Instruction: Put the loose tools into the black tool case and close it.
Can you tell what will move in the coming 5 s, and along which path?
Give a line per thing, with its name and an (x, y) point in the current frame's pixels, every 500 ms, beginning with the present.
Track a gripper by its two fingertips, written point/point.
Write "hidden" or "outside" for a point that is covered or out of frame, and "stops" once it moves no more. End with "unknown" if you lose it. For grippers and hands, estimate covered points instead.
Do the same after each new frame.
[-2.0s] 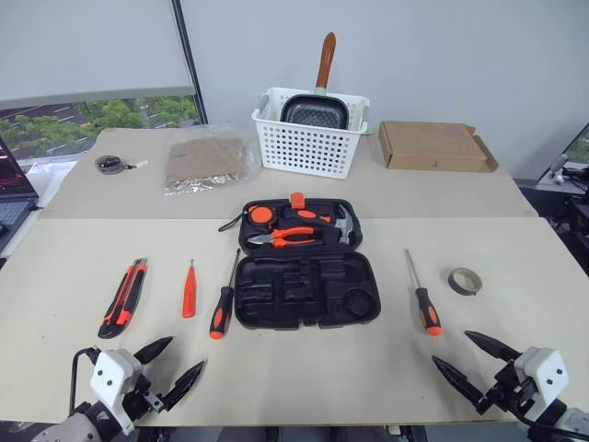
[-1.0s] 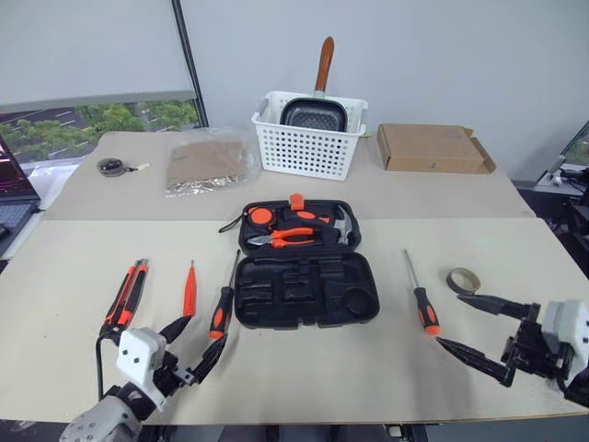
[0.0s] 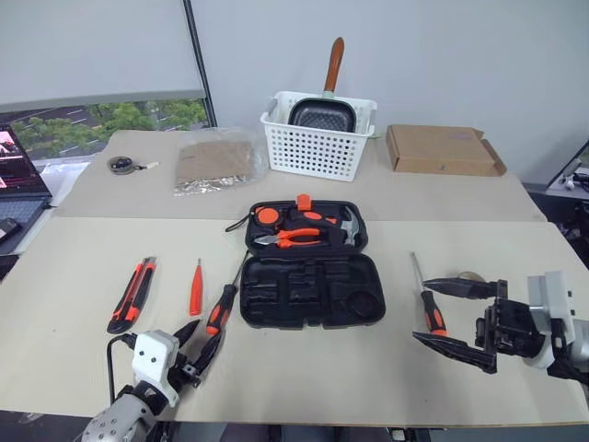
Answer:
black and orange screwdriver: (226, 297) (227, 291) (226, 289) (225, 289) (216, 291) (216, 263) (283, 260) (287, 264) stops
left gripper: (201, 319)/(222, 331) (207, 320)/(215, 324) (200, 306)/(228, 315) (204, 291)/(238, 299) (204, 303)/(220, 307) (198, 272)/(215, 282) (258, 253)/(260, 272) (261, 256)/(265, 271) (265, 255)/(268, 270) (275, 254)/(278, 270) (294, 251)/(295, 260)
right gripper: (421, 283)/(412, 333) (422, 288)/(412, 336) (425, 289)/(414, 338) (426, 289)/(415, 338) (426, 288)/(414, 336) (423, 280)/(410, 329) (419, 272)/(405, 319) (426, 272)/(406, 316) (428, 269)/(408, 312) (428, 268)/(407, 310) (425, 265)/(404, 308)

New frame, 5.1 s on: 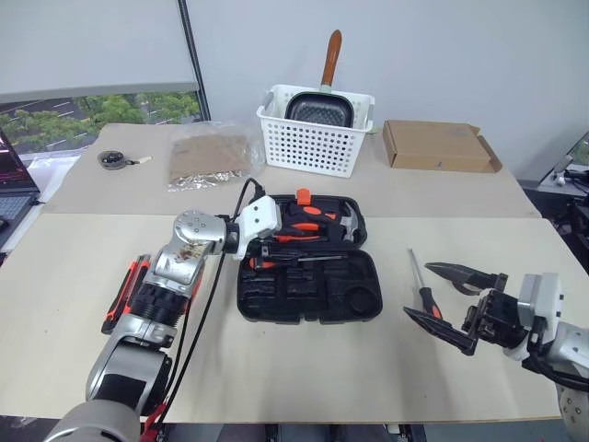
black and orange screwdriver: (427, 299) (427, 299) (427, 299) (426, 297) (422, 293) (419, 288) (386, 244) (323, 262) (320, 263) (318, 267) (319, 269)
black tool case: (308, 260) (308, 260) (308, 260) (307, 259) (305, 258) (302, 256) (302, 256) (302, 256) (299, 256) (296, 257) (294, 257)
left gripper: (297, 250)/(298, 258) (301, 254)/(301, 259) (304, 245)/(304, 250) (302, 235)/(300, 248) (290, 247)/(287, 278) (279, 259)/(274, 308) (246, 257)/(253, 302) (208, 273)/(226, 315) (207, 269)/(225, 311) (208, 267)/(226, 309) (192, 265)/(217, 296)
right gripper: (424, 264)/(403, 308) (424, 267)/(403, 309) (432, 274)/(408, 310) (442, 284)/(415, 307) (435, 288)/(416, 303) (429, 292)/(416, 299) (399, 243)/(388, 254) (337, 252)/(337, 268) (326, 254)/(326, 266) (314, 259)/(315, 266) (305, 252)/(304, 259)

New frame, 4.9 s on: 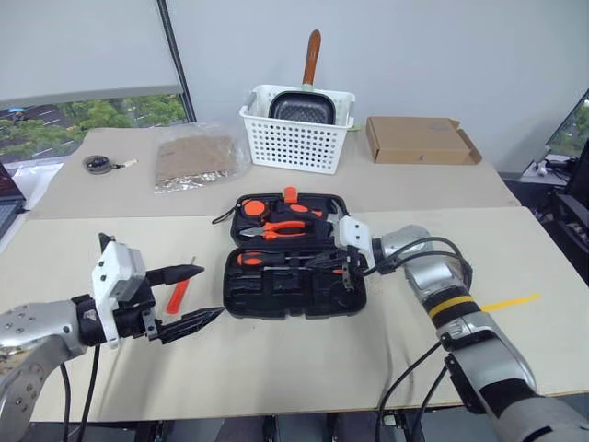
small orange tester screwdriver: (186, 286) (186, 286) (184, 285) (180, 280) (255, 249) (271, 276) (278, 275) (278, 275) (275, 275) stops
left gripper: (205, 269)/(225, 308) (167, 264)/(203, 277) (171, 275)/(201, 281) (175, 278)/(187, 280) (245, 247)/(246, 262) (263, 268)/(264, 281) (271, 268)/(272, 281) (273, 268)/(275, 283) (279, 258)/(280, 291) (277, 262)/(277, 283) (275, 266)/(275, 275)
right gripper: (306, 262)/(306, 266) (318, 226)/(318, 250) (345, 214)/(349, 255) (356, 200)/(361, 243) (369, 213)/(373, 255) (383, 220)/(386, 264) stops

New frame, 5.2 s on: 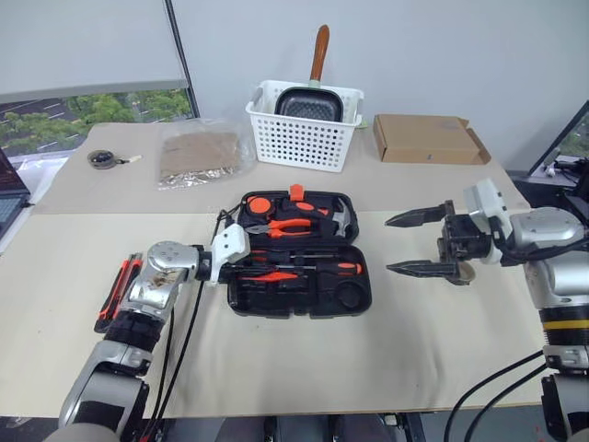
orange and black utility knife: (121, 292) (121, 292) (122, 291) (163, 264) (248, 258) (265, 275) (282, 291) (288, 295) stops
left gripper: (274, 267)/(274, 272) (166, 244)/(194, 251) (103, 278)/(143, 279) (151, 264)/(178, 269) (238, 249)/(244, 271) (254, 265)/(258, 287) (270, 281)/(271, 303) (291, 275)/(291, 301) (313, 264)/(312, 291) (320, 280)/(317, 292) (319, 293)/(316, 296)
right gripper: (385, 224)/(386, 267) (364, 210)/(367, 253) (359, 204)/(362, 245) (365, 205)/(368, 245) (375, 211)/(377, 253) (386, 226)/(388, 269) (396, 240)/(398, 285) stops

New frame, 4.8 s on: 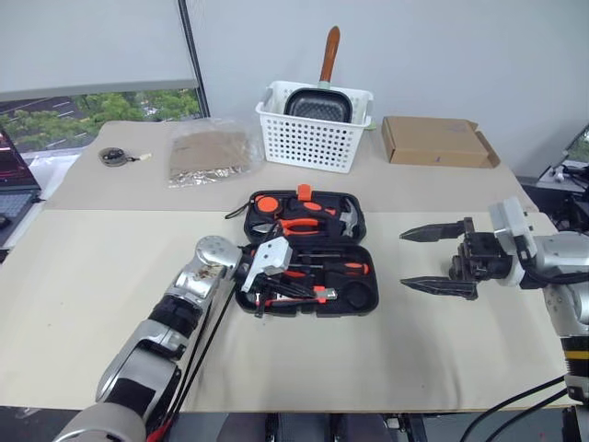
roll of black tape: (461, 274) (461, 274) (461, 274) (462, 270) (449, 269) (389, 281) (362, 292) (359, 296) (355, 295) (354, 295) (350, 295)
left gripper: (316, 293)/(313, 296) (323, 293)/(320, 296) (325, 263)/(323, 269) (309, 246)/(312, 277) (293, 237)/(299, 284) (280, 240)/(285, 285) (274, 241)/(280, 285) (272, 241)/(279, 285) (231, 215)/(249, 237) (215, 204)/(233, 208) (235, 210)/(241, 213)
right gripper: (399, 237)/(400, 281) (399, 238)/(399, 282) (467, 254)/(450, 285) (462, 260)/(452, 276) (443, 267)/(439, 273) (386, 282)/(381, 291) (359, 292)/(356, 307) (351, 284)/(354, 313) (358, 222)/(350, 238) (352, 213)/(351, 218) (355, 214)/(354, 218)

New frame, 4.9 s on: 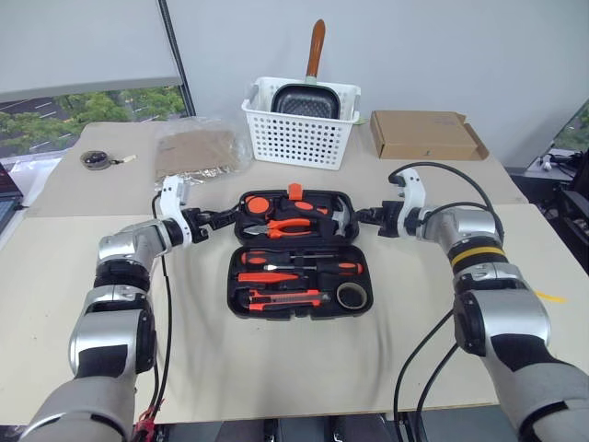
orange and black utility knife: (283, 299) (279, 297) (283, 301) (297, 304) (289, 301) (282, 299) (281, 297) hidden hidden hidden hidden
roll of black tape: (352, 296) (346, 295) (351, 295) (364, 290) (356, 292) (348, 294) (347, 295) hidden hidden hidden hidden
black tool case: (299, 256) (295, 254) (297, 254) (305, 252) (301, 254) (297, 256) (297, 267) (297, 270) (291, 257) (280, 235) (279, 234)
left gripper: (234, 210)/(240, 213) (238, 208)/(242, 214) (233, 213)/(236, 219) (229, 216)/(235, 223) (217, 220)/(231, 237) (204, 223)/(227, 251) (207, 221)/(231, 253) (235, 197)/(259, 230) (267, 190)/(289, 224) (277, 195)/(298, 225) (264, 189)/(293, 213)
right gripper: (355, 214)/(354, 218) (353, 214)/(352, 217) (352, 211)/(351, 215) (356, 204)/(355, 208) (362, 214)/(361, 219) (368, 225)/(366, 230) (365, 253)/(361, 260) (345, 290)/(339, 303) (334, 280)/(325, 293) (332, 230)/(318, 242) (321, 243)/(297, 264)

